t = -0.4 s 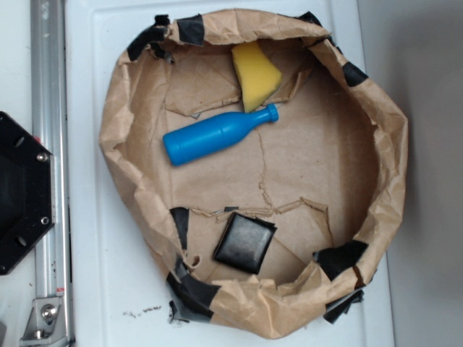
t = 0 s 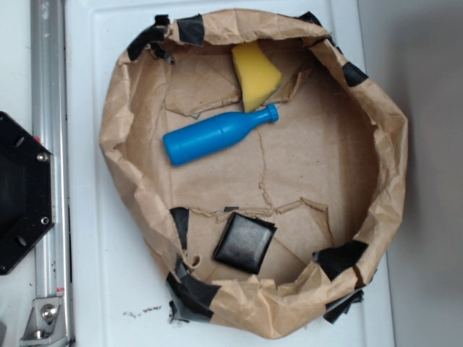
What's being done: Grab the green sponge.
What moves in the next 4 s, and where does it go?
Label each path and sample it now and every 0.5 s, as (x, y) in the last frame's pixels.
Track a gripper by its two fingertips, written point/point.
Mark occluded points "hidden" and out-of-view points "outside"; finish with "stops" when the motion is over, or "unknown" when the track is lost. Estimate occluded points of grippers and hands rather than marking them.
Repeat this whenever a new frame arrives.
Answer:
blue plastic bottle: (216, 135) (216, 135) (216, 135) (216, 135) (216, 134) (216, 132) (219, 140) (222, 149) (222, 149)
black robot gripper: outside outside outside (226, 95)/(282, 90) (226, 88)/(281, 82) (227, 80)/(279, 71) (233, 80)/(272, 73) (246, 89)/(275, 84) (268, 113)/(300, 107)

